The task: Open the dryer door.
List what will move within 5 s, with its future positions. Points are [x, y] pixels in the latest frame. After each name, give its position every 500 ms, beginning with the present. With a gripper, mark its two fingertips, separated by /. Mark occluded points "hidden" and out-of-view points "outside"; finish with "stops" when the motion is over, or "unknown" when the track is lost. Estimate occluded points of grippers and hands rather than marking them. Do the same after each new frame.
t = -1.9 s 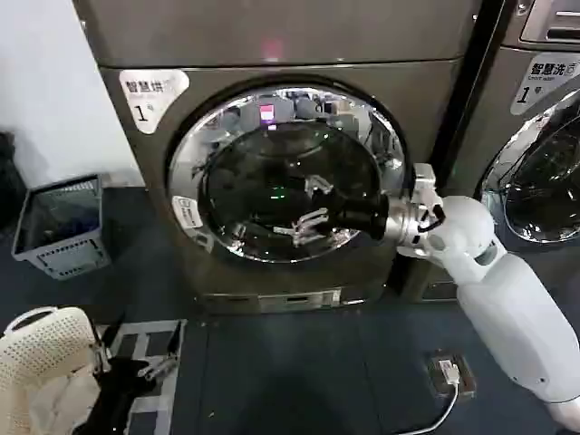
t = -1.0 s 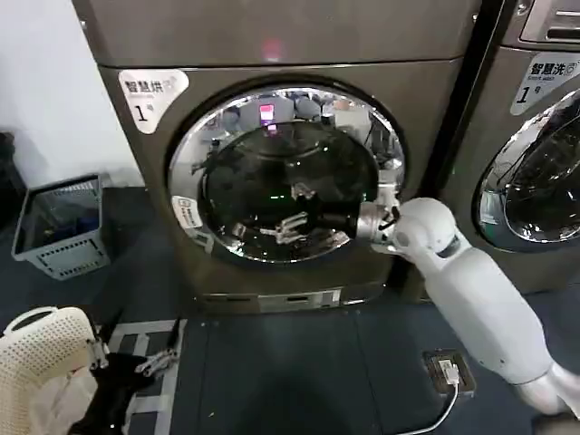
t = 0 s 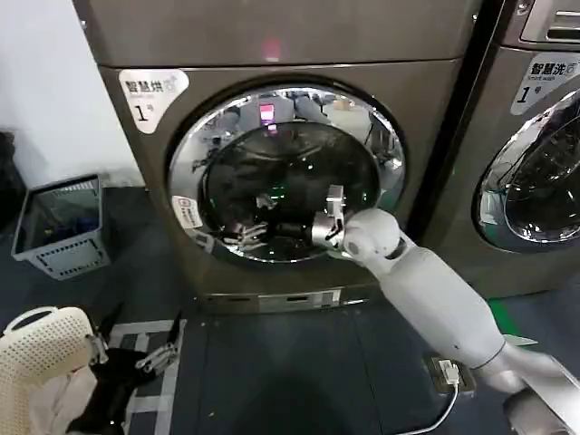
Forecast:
round chrome-rimmed dryer door: [286, 173] [286, 173] [286, 173] [286, 173] [286, 175] [286, 177] [285, 179] [289, 193] [293, 208] [296, 222] [313, 242]
left gripper: [122, 302]/[180, 310] [121, 300]/[180, 308] [121, 298]/[179, 307] [119, 295]/[179, 304] [114, 293]/[176, 301] [109, 291]/[172, 298] [104, 288]/[168, 295] [105, 271]/[164, 281] [105, 254]/[160, 267] [105, 237]/[156, 254] [176, 243]/[211, 280]
right gripper: [202, 233]/[231, 197] [191, 236]/[221, 200] [185, 236]/[213, 200] [179, 237]/[205, 202] [177, 243]/[202, 207] [176, 249]/[199, 211] [174, 255]/[197, 216] [200, 285]/[208, 239] [226, 315]/[220, 263] [252, 345]/[232, 286] [313, 397]/[277, 313]

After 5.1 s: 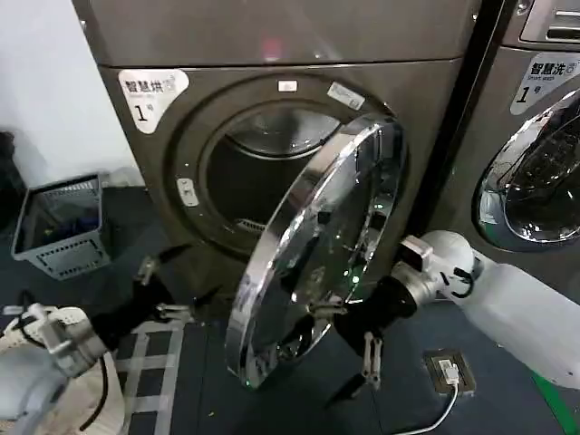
round chrome-rimmed dryer door: [316, 245] [324, 251] [351, 263] [380, 273] [411, 278] [443, 277] [478, 272] [498, 263] [508, 247] [507, 222] [505, 213]
left gripper: [191, 245]/[221, 286] [239, 264]/[258, 324] [272, 265]/[297, 325] [306, 267]/[332, 329] [342, 270]/[363, 333] [373, 262]/[395, 324] [413, 257]/[435, 318] [452, 251]/[472, 311] [462, 231]/[488, 285] [453, 216]/[482, 265] [447, 216]/[477, 263]
right gripper: [324, 406]/[285, 317] [353, 430]/[305, 343] [408, 379]/[379, 311] [463, 323]/[453, 272] [507, 270]/[513, 229] outside outside outside outside outside outside

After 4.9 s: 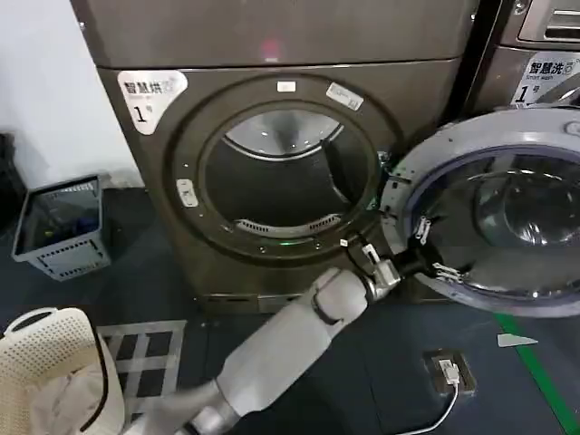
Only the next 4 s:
left gripper: [447, 216]/[476, 262] [449, 217]/[482, 267] [377, 232]/[410, 279] [304, 247]/[337, 291] [222, 275]/[255, 304] [124, 319]/[165, 323] [87, 347]/[111, 350] [80, 352]/[102, 357] [72, 357]/[94, 364]

